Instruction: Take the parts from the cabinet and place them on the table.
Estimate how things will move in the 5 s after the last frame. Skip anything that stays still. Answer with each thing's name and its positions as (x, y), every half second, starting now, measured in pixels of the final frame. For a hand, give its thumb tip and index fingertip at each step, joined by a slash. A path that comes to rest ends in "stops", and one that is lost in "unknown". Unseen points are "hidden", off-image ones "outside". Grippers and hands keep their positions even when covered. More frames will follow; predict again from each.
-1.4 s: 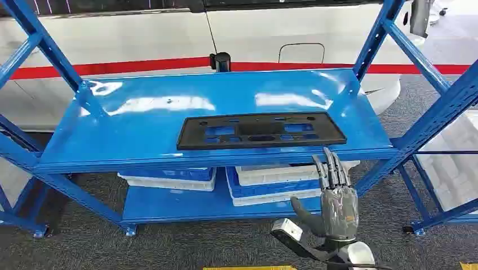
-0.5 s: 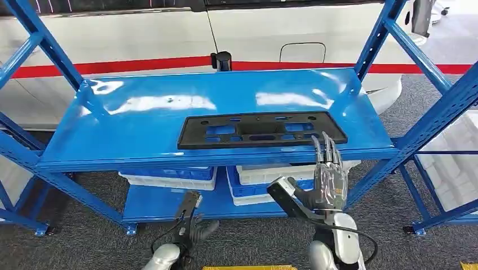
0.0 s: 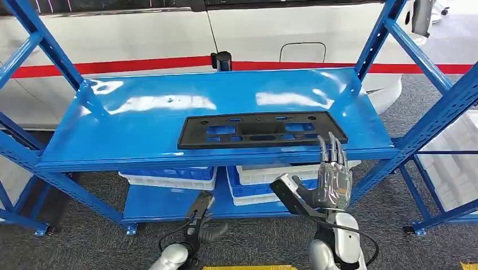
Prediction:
black plastic license plate bracket: (262, 131) (262, 131) (262, 131) (262, 131) (262, 130) (261, 130) (261, 130) (261, 129) (264, 121) (275, 105) (307, 100)
left robot hand: (227, 225)/(210, 213) (232, 225)/(214, 214) (236, 225)/(219, 214) (240, 225)/(223, 215) (243, 223)/(225, 213) (245, 221)/(226, 211) (247, 219)/(228, 209) (247, 217)/(229, 206) (242, 213)/(225, 202) (239, 216)/(222, 203) (233, 217)/(216, 204)
right robot hand: (294, 177)/(319, 136) (288, 170)/(310, 129) (281, 164)/(302, 122) (275, 157)/(294, 116) (256, 150)/(271, 115) (245, 146)/(255, 118) (235, 142)/(239, 122) (236, 142)/(240, 128) (245, 135)/(247, 120) (263, 123)/(267, 103) (303, 128)/(306, 109)

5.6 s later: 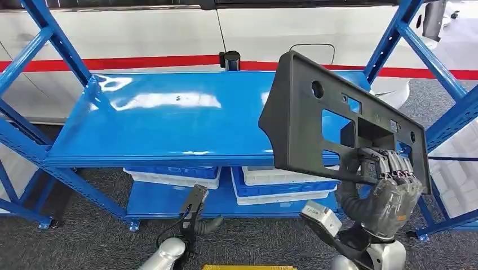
black plastic license plate bracket: (345, 125) (350, 135) (352, 142) (353, 139) (348, 137) (343, 135) (336, 134) (330, 133) (330, 130) (336, 126) (336, 123)
left robot hand: (222, 217)/(205, 205) (202, 217)/(182, 210) (193, 218)/(176, 213) (190, 222)/(170, 219) (186, 226)/(168, 222) (183, 230)/(166, 225) (180, 233)/(163, 227) (176, 233)/(160, 228) (171, 233)/(157, 230) (168, 233)/(154, 230) (164, 232)/(149, 230)
right robot hand: (346, 166)/(359, 151) (359, 181)/(376, 164) (363, 192)/(379, 167) (361, 195)/(379, 166) (357, 191)/(373, 164) (353, 187)/(368, 162) (349, 184)/(362, 160) (343, 182)/(356, 157) (342, 179)/(356, 156) (346, 175)/(363, 156) (345, 168)/(364, 153)

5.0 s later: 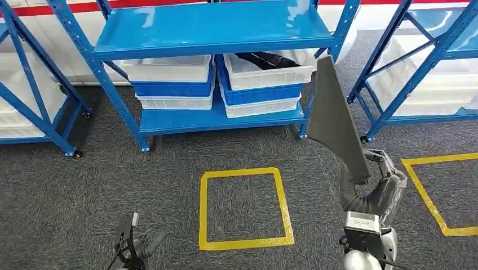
black plastic license plate bracket: (336, 123) (335, 123) (341, 121) (347, 129) (358, 131) (351, 134) (341, 134) (343, 132) (339, 131) (345, 129) (335, 131)
left robot hand: (164, 232)/(149, 230) (164, 235)/(149, 233) (160, 233)/(140, 234) (158, 231)/(137, 225) (148, 240)/(128, 233) (143, 244)/(125, 238) (138, 250)/(120, 242) (135, 247)/(117, 241) (132, 248)/(114, 242) stops
right robot hand: (345, 168)/(364, 153) (344, 166)/(361, 151) (343, 165)/(371, 155) (350, 172)/(379, 162) (359, 177)/(390, 169) (358, 177)/(383, 168) (352, 179)/(372, 166) (350, 174)/(375, 164) (348, 173)/(371, 163) (349, 170)/(378, 166) (343, 171)/(369, 162)

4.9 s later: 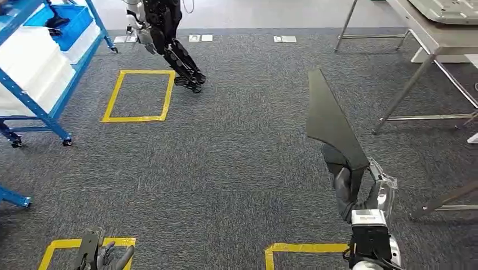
black plastic license plate bracket: (335, 131) (335, 133) (332, 131) (332, 134) (333, 134) (332, 137) (332, 140) (338, 142) (331, 143) stops
right robot hand: (343, 171)/(369, 161) (343, 174)/(369, 166) (341, 172)/(364, 162) (342, 175)/(366, 166) (342, 175)/(366, 165) (343, 178)/(366, 169) (343, 181)/(363, 172) (348, 183)/(372, 176) (344, 186)/(360, 174) (342, 185)/(357, 172) (340, 184)/(355, 172)

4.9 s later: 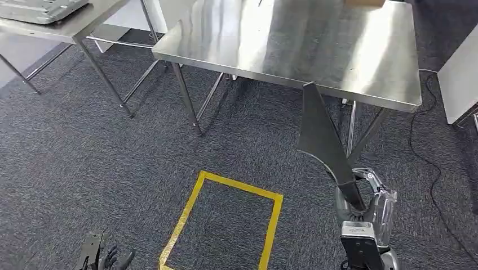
black plastic license plate bracket: (328, 144) (330, 142) (324, 139) (322, 138) (320, 136) (313, 130) (306, 124) (300, 118) (303, 109) (311, 113) (342, 132)
left robot hand: (134, 251)/(116, 247) (133, 251)/(116, 245) (131, 249)/(115, 245) (130, 249)/(113, 246) (129, 245)/(111, 242) (123, 242)/(105, 241) (117, 240)/(99, 240) (112, 238)/(93, 241) (107, 242)/(87, 246) (96, 251)/(73, 257) (97, 251)/(75, 257)
right robot hand: (340, 183)/(354, 172) (341, 184)/(358, 172) (338, 182)/(353, 169) (336, 180)/(351, 168) (334, 178)/(348, 166) (323, 163)/(331, 147) (311, 147)/(315, 129) (301, 133)/(301, 114) (297, 117)/(295, 95) (300, 116)/(300, 98) (321, 132)/(325, 114)

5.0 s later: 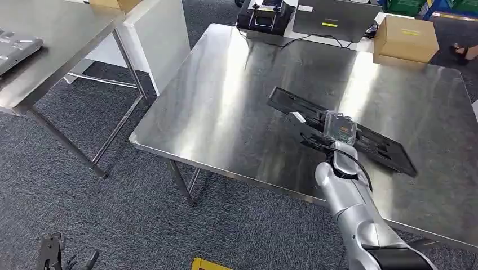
black plastic license plate bracket: (342, 132) (358, 150) (356, 150) (354, 150) (354, 150) (354, 150) (354, 150) (354, 151) (333, 144) (337, 142) (331, 137)
left robot hand: (97, 251)/(75, 257) (94, 249)/(71, 255) (89, 246)/(71, 254) (87, 234)/(74, 241) (92, 220)/(82, 218) (99, 223)/(92, 214) (104, 222)/(96, 214) (111, 216)/(101, 209) (121, 210)/(111, 203) (125, 203)/(118, 195) (125, 209)/(118, 202)
right robot hand: (321, 132)/(325, 114) (329, 142)/(335, 128) (326, 139)/(338, 119) (311, 133)/(325, 102) (286, 123)/(306, 79) (286, 131)/(316, 78) (298, 154)/(333, 94) (310, 169)/(347, 110) (321, 183)/(362, 128) (327, 191)/(370, 137) (325, 184)/(367, 131)

